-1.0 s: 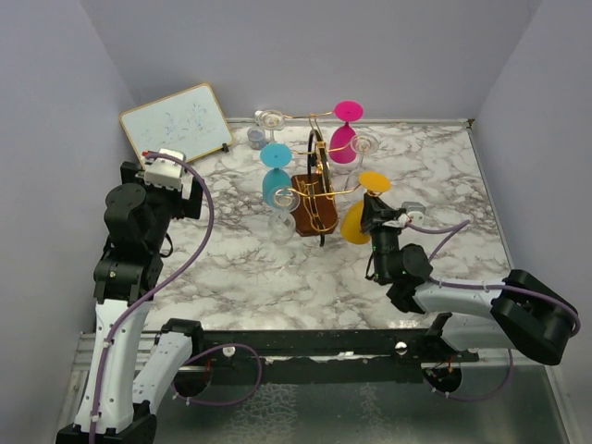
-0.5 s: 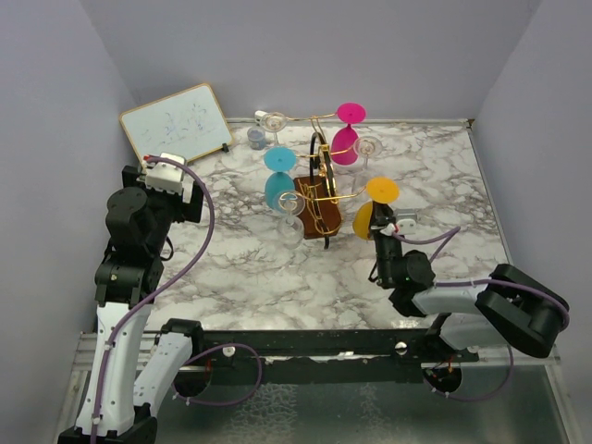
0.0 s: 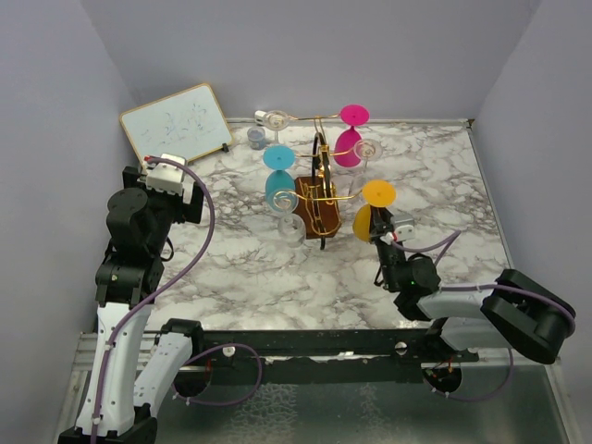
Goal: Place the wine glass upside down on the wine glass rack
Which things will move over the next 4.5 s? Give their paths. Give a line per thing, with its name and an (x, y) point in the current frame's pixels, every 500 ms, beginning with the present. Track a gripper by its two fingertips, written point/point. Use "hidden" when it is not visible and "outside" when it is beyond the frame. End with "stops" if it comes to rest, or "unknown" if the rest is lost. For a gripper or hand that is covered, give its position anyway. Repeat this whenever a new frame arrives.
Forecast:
yellow wine glass: (371, 215) (364, 220) (365, 224) (366, 227) (364, 231) (359, 230) stops
pink wine glass: (350, 140) (355, 143) (364, 147) stops
clear wine glass: (290, 221) (275, 216) (276, 211) (278, 212) (275, 212) (277, 212) (275, 210) (274, 209) stops
clear wine glass: (277, 145) (281, 143) (293, 140) stops
robot's left gripper: (154, 179)/(197, 189) (155, 179)/(197, 189) (155, 179)/(197, 189) (154, 179)/(196, 189) (154, 179)/(196, 189) (153, 180)/(196, 189) (153, 180)/(196, 189) (149, 180)/(191, 190) (140, 186)/(182, 199) (140, 185)/(182, 198)
robot's right gripper: (371, 201)/(375, 200) (363, 205)/(366, 203) (366, 209)/(370, 207) (368, 212)/(371, 211) (364, 216)/(367, 214) (351, 217)/(360, 212) (349, 221)/(373, 208) (359, 226)/(392, 207) (375, 207)/(409, 193) (401, 145)/(441, 151)

